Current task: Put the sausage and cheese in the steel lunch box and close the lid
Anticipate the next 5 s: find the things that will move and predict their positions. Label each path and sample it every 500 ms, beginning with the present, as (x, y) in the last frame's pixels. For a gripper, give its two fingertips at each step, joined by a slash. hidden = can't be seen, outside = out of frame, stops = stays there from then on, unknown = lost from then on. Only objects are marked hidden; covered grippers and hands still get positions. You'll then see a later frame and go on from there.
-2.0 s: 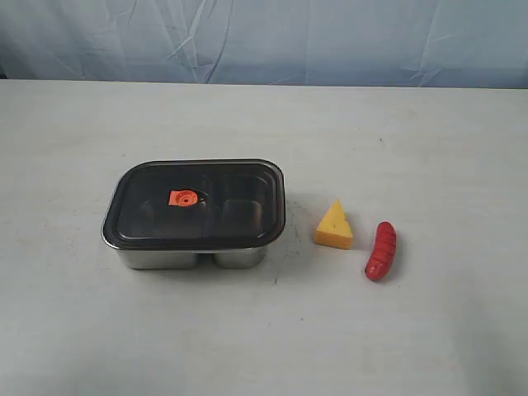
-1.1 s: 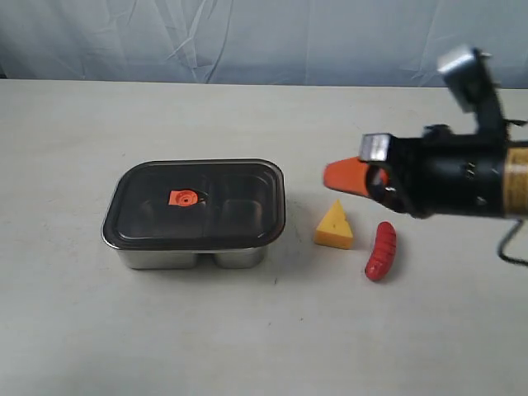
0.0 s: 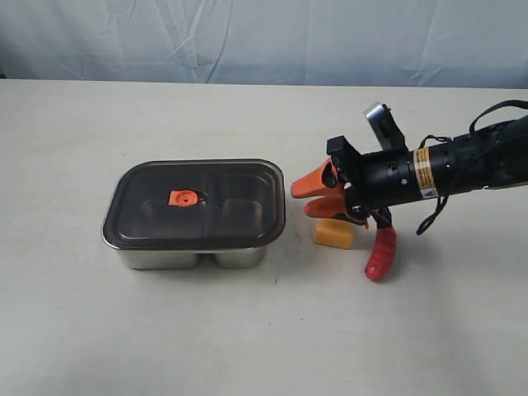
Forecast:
dark transparent lid with orange valve: (195, 204) (195, 203) (212, 177) (265, 101) (318, 24) hidden hidden hidden (487, 271) (479, 290) (476, 301)
robot's right gripper: (288, 191)/(304, 211) (272, 203)/(285, 215) (271, 201)/(274, 205) (254, 83)/(255, 87) outside outside outside outside (468, 320)/(471, 317) (406, 328)/(443, 299) (416, 360)/(455, 332)

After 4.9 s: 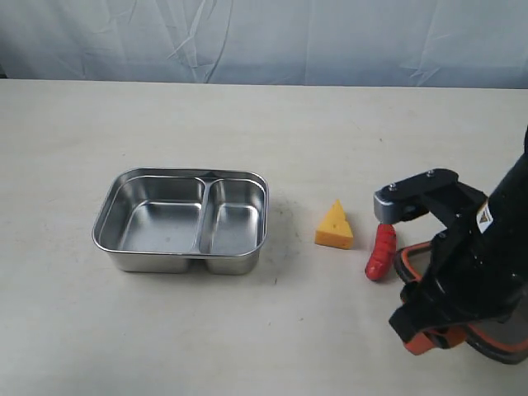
dark transparent lid with orange valve: (474, 298) (489, 322) (493, 324) stops
red sausage: (382, 251) (382, 251) (382, 251) (382, 251) (373, 197) (208, 179) (180, 215) (184, 225) stops
yellow cheese wedge: (334, 228) (334, 228) (334, 228) (334, 228) (334, 228) (334, 228) (334, 228) (334, 228) (335, 227) (336, 226) (334, 213)
robot's right gripper: (407, 345)/(447, 318) (414, 349)/(457, 327) (357, 273)/(403, 273) (364, 268)/(389, 269) (385, 239)/(413, 240) (201, 181)/(225, 173) (168, 236)/(190, 222) (232, 228)/(255, 210) (322, 191)/(353, 176) (303, 235)/(353, 217) (326, 248)/(360, 233)

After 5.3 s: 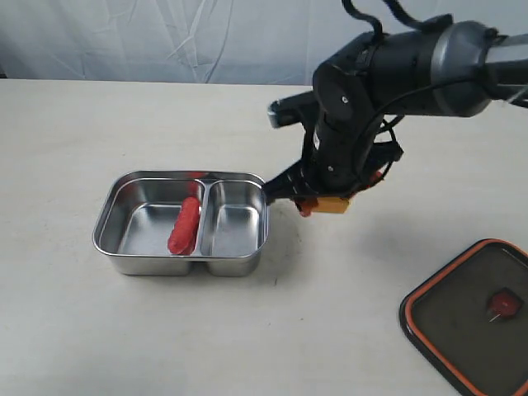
dark transparent lid with orange valve: (493, 323) (493, 323) (493, 323) (493, 323) (493, 323) (493, 323) (493, 323) (493, 323) (482, 308) (454, 254) (393, 206)
yellow cheese wedge: (330, 195) (266, 202) (244, 219) (237, 231) stops
robot's right gripper: (299, 209)/(337, 195) (227, 216)/(263, 200) (219, 226)/(254, 210) (237, 236)/(290, 207) (376, 347)/(437, 308) (423, 314)/(461, 291) (433, 361)/(463, 340) (419, 366)/(449, 348) (421, 360)/(430, 354) (371, 252)/(382, 249) (309, 186)/(321, 182)

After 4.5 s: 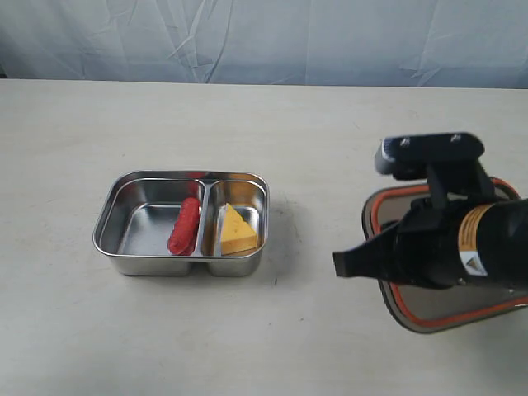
dark transparent lid with orange valve: (454, 254) (393, 206) (331, 157) (282, 121) (241, 94) (200, 67) (158, 57) (114, 59) (112, 59) (101, 63) (115, 76)
robot's left gripper: outside outside outside outside outside (100, 118)/(123, 181) (97, 97)/(124, 148) (103, 101)/(114, 118) (106, 103)/(117, 120) (88, 88)/(99, 102) (63, 78)/(76, 91)
robot's right gripper: (371, 252)/(382, 249) (309, 186)/(321, 182) (275, 162)/(286, 158) (233, 80)/(246, 79) (223, 21)/(236, 25) outside outside outside outside (93, 41)/(108, 59) (120, 108)/(167, 141)

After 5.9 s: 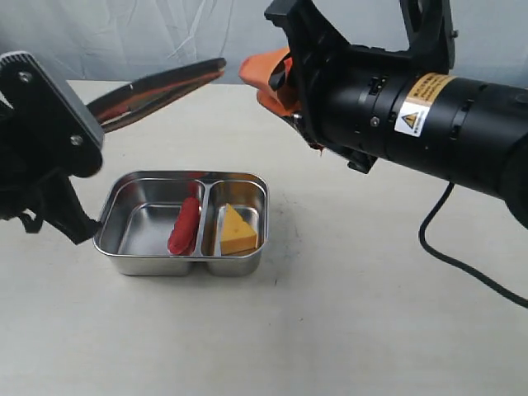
dark transparent lid with orange valve: (140, 101) (155, 137) (158, 134) (165, 141) (164, 147) (164, 152) (166, 155) (169, 157) (174, 156) (175, 153) (173, 150)
robot's left gripper: (78, 110)/(90, 126) (86, 139)/(97, 154) (90, 137)/(101, 152) (98, 146)/(109, 160) (101, 145)/(111, 160) (111, 153)/(118, 168) (110, 152)/(118, 167) (119, 155)/(126, 169) (122, 150)/(129, 165) stops
robot's right gripper: (248, 69)/(264, 92) (306, 121)/(315, 127) (333, 136)/(343, 131) (328, 144)/(338, 147) (244, 119)/(251, 128) (237, 138)/(245, 145) (215, 122)/(272, 178) (182, 123)/(244, 181) (149, 126)/(216, 179) (141, 120)/(208, 173) (143, 115)/(198, 167)

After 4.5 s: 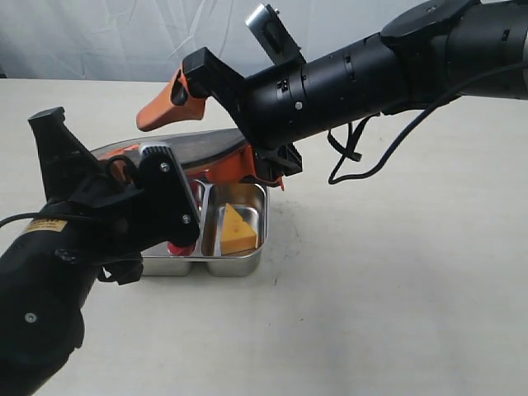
dark transparent lid with orange valve: (175, 153) (173, 150) (157, 133) (160, 141) (165, 151) (180, 152) (188, 156) (183, 168) (179, 180) (177, 191) (179, 199)
robot's left gripper: (122, 150)/(130, 165) (120, 150)/(128, 164) (117, 157)/(125, 172) (122, 168)/(131, 184) (127, 177)/(136, 193) (110, 173)/(141, 218) (72, 155)/(112, 196) outside/(24, 112) outside outside/(18, 140) outside/(27, 142)
robot's right gripper: (141, 120)/(208, 173) (143, 115)/(198, 167) (169, 137)/(179, 147) (180, 151)/(190, 159) (188, 157)/(198, 165) (196, 164)/(206, 169) (199, 152)/(209, 158) (225, 133)/(231, 140) (214, 176)/(219, 183) (220, 204)/(225, 210) (225, 212)/(230, 219)

